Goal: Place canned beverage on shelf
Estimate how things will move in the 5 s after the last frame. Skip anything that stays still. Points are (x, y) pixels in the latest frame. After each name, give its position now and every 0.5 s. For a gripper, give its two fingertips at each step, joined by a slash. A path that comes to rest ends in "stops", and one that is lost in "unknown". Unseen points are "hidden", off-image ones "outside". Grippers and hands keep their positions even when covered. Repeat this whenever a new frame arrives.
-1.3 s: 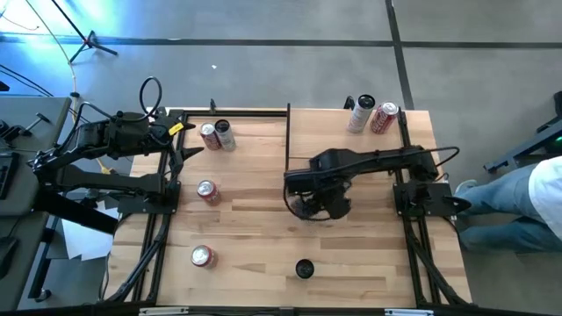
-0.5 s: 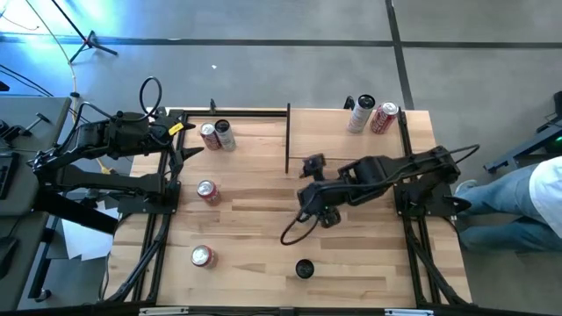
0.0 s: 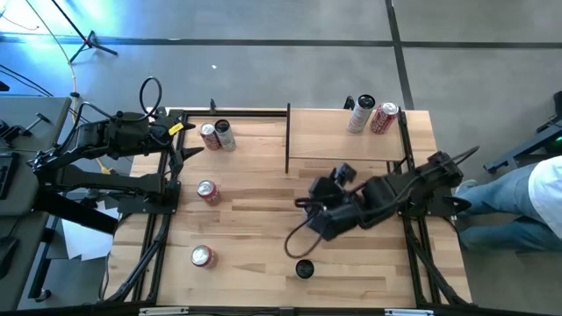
robot's right gripper: (305, 203)/(318, 181) (306, 206)/(327, 194) (294, 229)/(315, 225) (296, 238)/(317, 234) (297, 235)/(319, 232) (294, 216)/(316, 217) (296, 207)/(317, 209) (302, 208)/(312, 209) (305, 212)/(309, 212) (300, 222)/(314, 222) (296, 213)/(318, 211)

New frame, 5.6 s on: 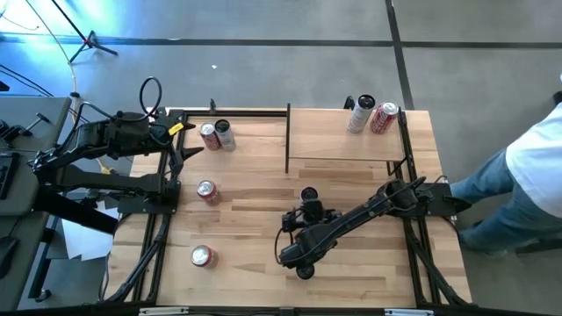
robot's right gripper: (296, 208)/(320, 207) (293, 207)/(317, 207) (290, 206)/(315, 209) (312, 187)/(336, 187) (312, 202)/(333, 194) (312, 208)/(332, 196) (305, 205)/(325, 194) (297, 201)/(316, 190) (296, 197)/(314, 188) (299, 197)/(310, 191) (296, 196)/(307, 190)

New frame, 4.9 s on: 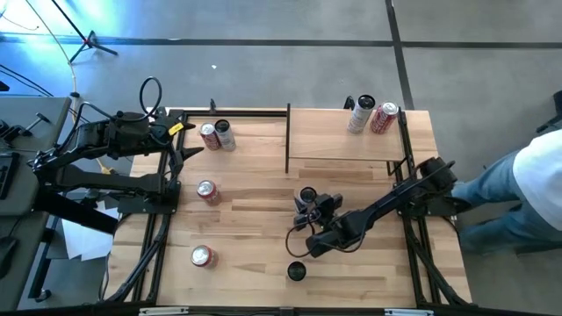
tall silver can with black lid: (306, 200) (315, 184) (331, 157) (330, 144) (328, 131) (328, 123) (329, 121) (331, 117) stops
robot's right gripper: (296, 197)/(307, 191) (305, 179)/(318, 172) (321, 149)/(336, 144) (324, 122)/(340, 120) (321, 114)/(337, 113) (321, 111)/(336, 112) (323, 108)/(338, 109) stops

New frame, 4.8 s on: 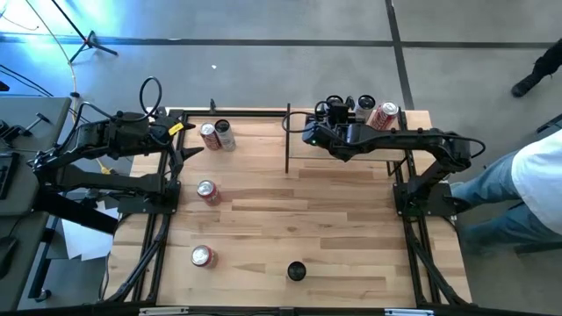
robot's right gripper: (323, 106)/(339, 107) (323, 107)/(339, 107) (317, 114)/(337, 113) (320, 116)/(341, 119) (318, 128)/(339, 130) (324, 150)/(345, 151) (318, 144)/(339, 144) (318, 123)/(340, 125) (319, 112)/(340, 117) (319, 109)/(341, 113) (320, 108)/(341, 112)

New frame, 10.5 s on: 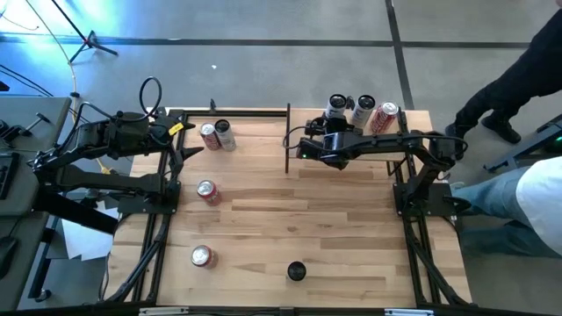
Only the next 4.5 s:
tall silver can with black lid: (335, 114) (335, 114) (335, 114) (335, 114) (335, 117) (335, 126) stops
wooden shelf with black sides: (344, 136) (344, 136) (344, 136) (344, 136) (345, 138) (346, 147) stops
robot's right gripper: (325, 114)/(341, 117) (324, 115)/(341, 118) (319, 118)/(341, 122) (316, 128)/(338, 131) (316, 150)/(337, 153) (328, 176)/(346, 176) (325, 193)/(338, 192) (324, 193)/(326, 193) (321, 184)/(321, 184) (319, 175)/(319, 175)

